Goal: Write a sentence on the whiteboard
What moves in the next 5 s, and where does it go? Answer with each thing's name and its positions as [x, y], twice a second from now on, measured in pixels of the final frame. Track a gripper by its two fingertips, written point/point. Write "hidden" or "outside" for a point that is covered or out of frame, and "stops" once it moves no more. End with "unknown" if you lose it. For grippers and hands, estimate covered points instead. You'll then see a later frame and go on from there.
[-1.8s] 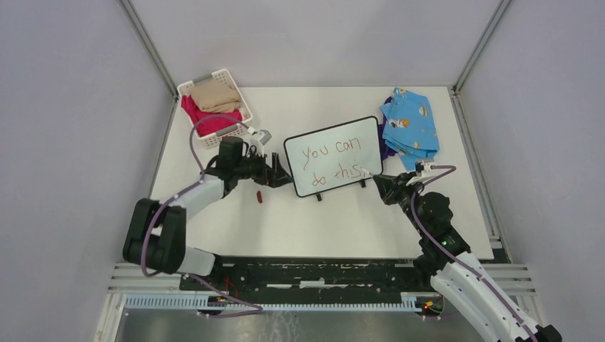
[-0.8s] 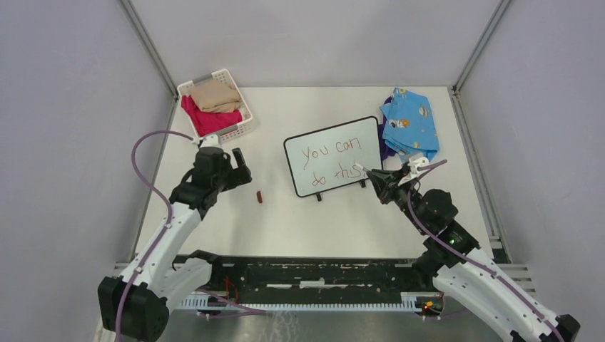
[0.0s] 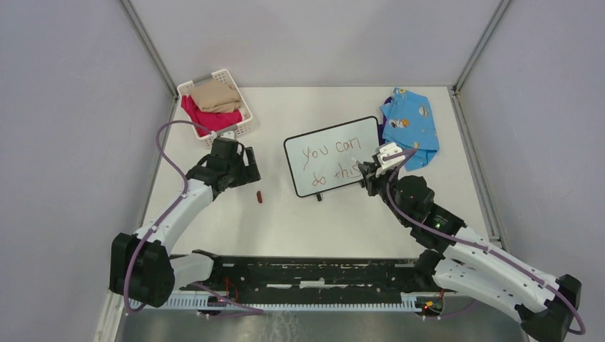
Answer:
white marker pen: [364, 169] [369, 162] [375, 167] [378, 175] [381, 178] stops
robot's left gripper: [235, 181]/[257, 175] [241, 182]/[264, 178] [246, 188]/[267, 184] [250, 192]/[268, 189] [249, 195]/[264, 192] [249, 197]/[264, 194] [252, 196]/[262, 194] stops
robot's right gripper: [361, 164]/[363, 162] [363, 151]/[366, 150] [373, 161]/[376, 159] [376, 171]/[379, 170] stops

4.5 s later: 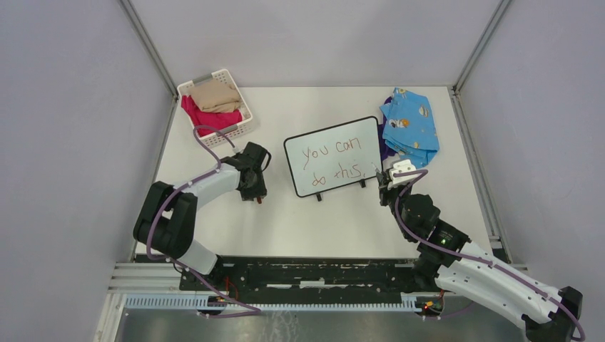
red marker cap: [259, 197] [259, 197] [259, 197] [258, 198] hidden [260, 121] [279, 95] [292, 95] [297, 97] [294, 102] [295, 105]
white marker pen: [381, 178] [382, 179] [382, 179] [381, 179] [381, 170] [365, 120] [334, 132] [330, 145] [324, 156] [325, 149] [325, 145]
robot's left gripper: [253, 199]/[262, 196] [254, 200]/[261, 198] [255, 198]/[261, 196] [257, 197]/[260, 196] [252, 168]/[255, 167] [256, 120]/[259, 119] [279, 92]/[280, 92] [297, 86]/[296, 85] [297, 92]/[296, 92] [293, 99]/[292, 98] [296, 101]/[295, 101]
robot's right gripper: [378, 172]/[381, 172] [379, 173]/[382, 172] [380, 173]/[383, 172] [379, 173]/[382, 172] [380, 164]/[382, 163] [364, 115]/[367, 113] [330, 124]/[333, 122] [340, 148]/[343, 146] [321, 153]/[324, 150] [325, 146]/[328, 144] [323, 144]/[327, 142]

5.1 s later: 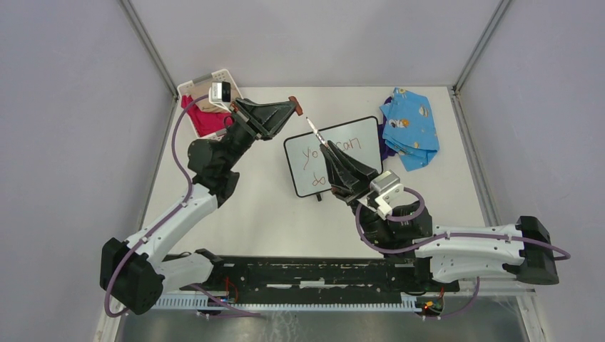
red marker cap: [296, 106] [298, 107] [299, 108] [300, 110] [301, 111] [302, 113] [304, 115] [309, 115] [314, 115] stops
robot's left gripper: [296, 102]/[295, 102] [299, 104]/[298, 103] [299, 104]/[299, 104] [299, 106]/[299, 105] [300, 107]/[299, 107] [303, 110]/[302, 110] [303, 113]/[303, 113] [312, 114]/[311, 113] [316, 115]/[315, 115] [317, 115]/[317, 115] [325, 124]/[324, 123]

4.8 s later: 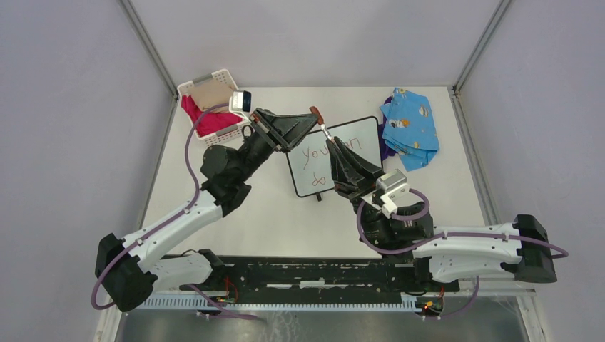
robot's left gripper: [319, 116]/[318, 116] [327, 125]/[323, 124] [319, 104]/[319, 104] [325, 104]/[328, 102] [328, 106]/[328, 105] [328, 108]/[328, 108] [328, 109]/[328, 109] [330, 109]/[330, 109] [334, 110]/[334, 110] [329, 110]/[329, 110] [337, 139]/[340, 141]

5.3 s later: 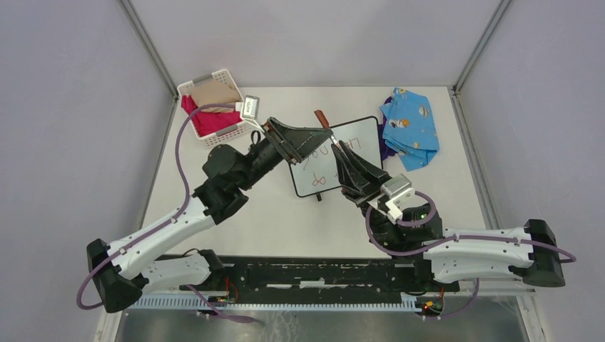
red marker cap: [321, 119] [320, 123] [322, 126] [309, 141] [301, 153] [302, 158] [311, 159] [314, 160] [313, 160] [309, 155] [293, 148]
white marker pen: [337, 147] [336, 150] [337, 151] [319, 165] [310, 177] [310, 181] [314, 182] [316, 182] [315, 182] [312, 178] [294, 169]
robot's left gripper: [328, 129]/[331, 130] [332, 126]/[332, 127] [334, 130]/[334, 130] [313, 148]/[314, 148] [310, 159]/[311, 160] [309, 162]/[314, 168] [311, 168]/[316, 174] [314, 169]/[316, 173] [316, 171]/[319, 176] [317, 173]/[317, 173] [299, 168]/[299, 168]
robot's right gripper: [335, 143]/[338, 141] [334, 146]/[337, 144] [318, 154]/[338, 141] [315, 173]/[336, 151] [305, 185]/[313, 173] [308, 185]/[308, 185] [313, 184]/[313, 184] [313, 183]/[313, 183] [311, 183]/[311, 183] [308, 185]/[312, 181] [317, 194]/[337, 173]

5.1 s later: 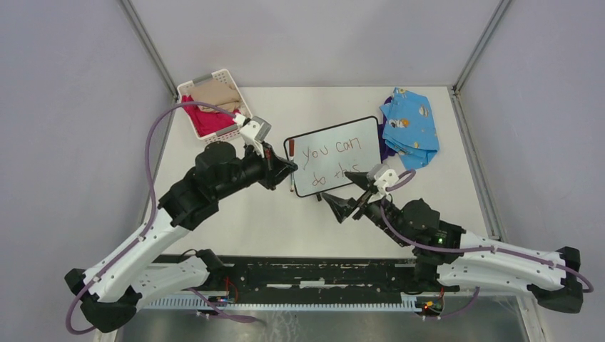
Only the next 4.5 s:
robot's left gripper: [296, 165]/[296, 165] [293, 195]/[293, 195] [303, 217]/[303, 217] [294, 221]/[294, 221] [293, 215]/[293, 216] [294, 217]/[294, 219] [294, 216]/[294, 220] [294, 215]/[294, 221] [292, 214]/[293, 222] [288, 212]/[290, 226]
robot's right gripper: [323, 192]/[344, 172] [369, 182]/[395, 175] [378, 183]/[404, 177] stops

